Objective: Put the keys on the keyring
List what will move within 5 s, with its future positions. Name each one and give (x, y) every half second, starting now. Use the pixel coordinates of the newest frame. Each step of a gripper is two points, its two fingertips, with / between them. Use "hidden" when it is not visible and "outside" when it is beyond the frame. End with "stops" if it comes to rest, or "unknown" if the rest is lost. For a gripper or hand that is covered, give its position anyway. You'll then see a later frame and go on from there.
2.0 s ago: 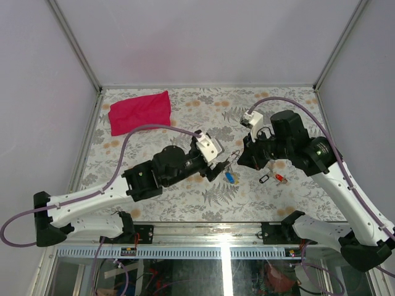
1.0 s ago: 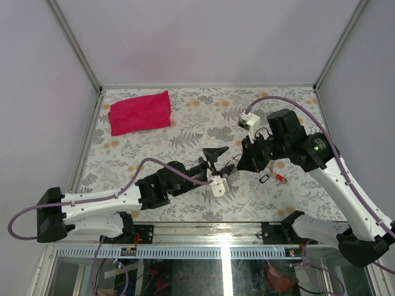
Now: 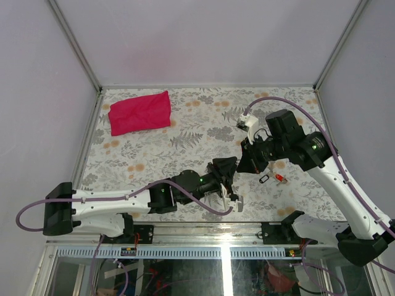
large metal keyring: (230, 165) hidden hidden (231, 158) (230, 159) (229, 161) (227, 162) (226, 161) (224, 163) (216, 158) (209, 156)
key with blue tag: hidden hidden hidden hidden hidden (226, 180) (225, 179) (223, 175) (223, 179) (217, 174) (208, 170)
key with yellow tag: hidden hidden hidden hidden (226, 175) (229, 179) (230, 181) (228, 178) (228, 180) (221, 176) (212, 172)
robot's left gripper: (238, 160)/(238, 165) (238, 164)/(238, 166) (237, 167)/(238, 169) (235, 155)/(236, 157) (233, 154)/(234, 156) (231, 152)/(232, 154) (230, 152)/(232, 154) (230, 152)/(231, 154) (228, 152)/(229, 154) (216, 141)/(217, 142) (211, 145)/(212, 146)
robot's right gripper: (237, 170)/(237, 170) (238, 171)/(238, 171) (238, 163)/(243, 156) (240, 150)/(248, 144) (235, 147)/(241, 143) (232, 150)/(236, 147) (232, 151)/(232, 151) (232, 151)/(232, 151) (236, 145)/(242, 142) (245, 142)/(257, 140) (263, 161)/(274, 166)

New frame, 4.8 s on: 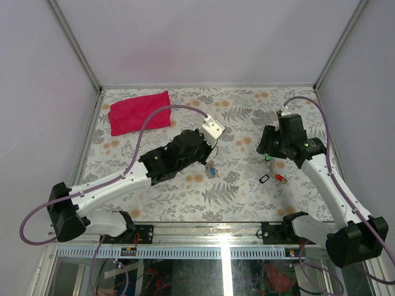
large metal keyring: (211, 155) (206, 157) (204, 153) stops
key with red tag: (281, 179) (281, 179) (281, 179) (280, 180) (279, 180) (279, 181) (279, 181) (279, 181) (279, 181) (271, 173) (261, 163)
key with blue tag: (212, 171) (199, 170) (201, 165) (201, 164) (200, 165) (201, 167) (202, 168) (203, 168) (203, 168) (200, 168) (198, 168)
key with yellow tag: (216, 173) (203, 170) (205, 166) (205, 166) (204, 167) (205, 168) (205, 169) (207, 169) (206, 169) (204, 169) (201, 169)
robot's left gripper: (213, 144)/(214, 145) (210, 152)/(211, 153) (209, 146)/(210, 147) (207, 144)/(208, 144) (207, 144)/(208, 144) (206, 145)/(207, 146) (207, 145)/(208, 146) (207, 146)/(209, 147) (207, 146)/(209, 147) (207, 146)/(209, 147) (204, 147)/(205, 148)
robot's right gripper: (258, 149)/(269, 152) (274, 166)/(285, 174) (281, 167)/(291, 174) (281, 173)/(288, 178) (269, 169)/(273, 173) (281, 167)/(291, 174) (282, 178)/(289, 181) (283, 180)/(285, 180) (282, 180)/(285, 181) (283, 182)/(283, 182) (269, 165)/(269, 165)

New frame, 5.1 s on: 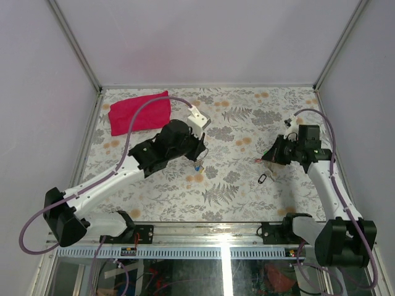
large metal keyring: (201, 154) (206, 152) (206, 152) (208, 144) (208, 144) (208, 144) (207, 144) (207, 143) (208, 143) (209, 146) (211, 149)
key with red tag: (259, 160) (236, 160) (219, 157) (226, 146) (223, 144) (219, 143) (217, 142) (216, 141) (216, 138) (218, 138) (221, 142)
key with blue tag: (197, 168) (203, 164) (207, 166) (207, 157) (207, 158) (207, 158) (206, 158) (209, 158) (210, 158) (210, 160) (210, 163)
key with yellow tag: (201, 170) (207, 166) (211, 168) (211, 159) (211, 160) (211, 160) (210, 160) (212, 160) (214, 160) (213, 162) (214, 165)
robot's left gripper: (204, 146)/(205, 147) (208, 143)/(209, 144) (210, 141)/(211, 142) (212, 134)/(213, 136) (213, 134)/(213, 136) (212, 134)/(213, 136) (212, 134)/(213, 136) (212, 135)/(213, 136) (212, 135)/(213, 137) (213, 136)/(214, 138) (217, 142)/(218, 143)
robot's right gripper: (263, 158)/(263, 158) (237, 154)/(237, 154) (222, 151)/(222, 151) (226, 142)/(226, 142) (218, 142)/(218, 142) (217, 139)/(217, 139) (217, 137)/(217, 137) (216, 136)/(216, 136) (217, 133)/(217, 133) stops

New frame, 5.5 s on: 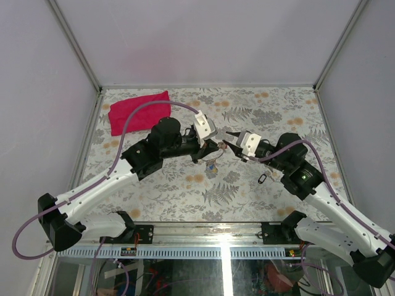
large metal keyring: (212, 153) (215, 157) (216, 162) stops
key with red tag: (223, 147) (223, 152) (222, 158) (223, 155) (223, 155) (223, 157) (223, 156) (223, 155) (223, 153) (215, 157) (208, 163)
key with blue tag: (211, 166) (213, 168) (213, 171) (216, 171) (215, 176) (214, 173) stops
key with yellow tag: (215, 169) (218, 171) (218, 173) (220, 175) (219, 177) stops
robot's left gripper: (219, 147)/(220, 148) (222, 152)/(222, 154) (222, 155)/(223, 157) (223, 153)/(223, 155) (223, 154)/(223, 155) (223, 154)/(224, 156) (222, 152)/(223, 154) (222, 152)/(223, 153) (222, 151)/(223, 152) (221, 147)/(224, 153) (214, 142)/(218, 151)
robot's right gripper: (223, 139)/(226, 132) (225, 142)/(228, 133) (230, 145)/(234, 137) (233, 161)/(239, 152) (223, 165)/(228, 156) (224, 161)/(224, 160) (221, 165)/(225, 158) (220, 163)/(222, 158) stops

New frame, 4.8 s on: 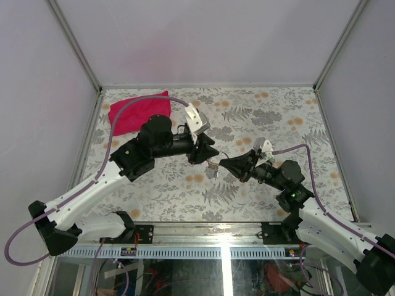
large metal keyring: (217, 158) (216, 163) (216, 165) (217, 163) (217, 158) (217, 155) (217, 152) (217, 150) stops
key with blue tag: (215, 172) (213, 174) (214, 176) (215, 176) (217, 175) (217, 171) (216, 167) (215, 162) stops
key with yellow tag: (217, 174) (216, 176) (217, 178) (219, 179) (220, 178) (220, 174) (219, 169) (219, 164) stops
robot's left gripper: (216, 144)/(220, 152) (214, 145)/(216, 154) (217, 156)/(218, 161) (218, 159)/(218, 161) (219, 155)/(219, 156) (218, 151)/(219, 153) (218, 148)/(218, 149) (218, 146)/(219, 147) stops
robot's right gripper: (220, 161)/(220, 161) (219, 165)/(219, 165) (219, 167)/(219, 167) (222, 166)/(224, 161) (232, 161)/(236, 155) (228, 169)/(229, 167) (215, 183)/(216, 178) (210, 174)/(212, 168) (210, 170)/(215, 162) (211, 168)/(217, 159) (220, 169)/(227, 158)

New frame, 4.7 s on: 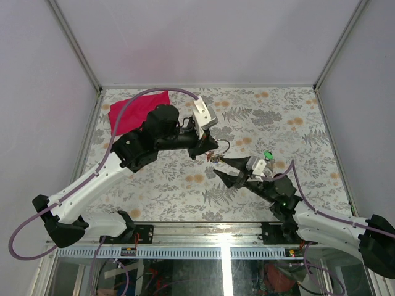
key with blue tag: (215, 160) (217, 160) (219, 162) (220, 162) (221, 159) (221, 157) (222, 155) (220, 165) (219, 165) (219, 164) (220, 160)
key with yellow tag: (218, 160) (221, 163) (224, 163) (224, 160) (224, 158) (225, 157) (226, 157) (225, 167) (223, 168) (223, 165) (223, 161)
robot's right gripper: (214, 169)/(220, 158) (225, 173)/(230, 164) (213, 177)/(215, 171) (210, 167)/(215, 159) (212, 167)/(219, 157) (213, 165)/(220, 155) (215, 163)/(222, 153) (225, 172)/(232, 162) (228, 164)/(238, 153) (217, 167)/(228, 155) (217, 158)/(220, 155)

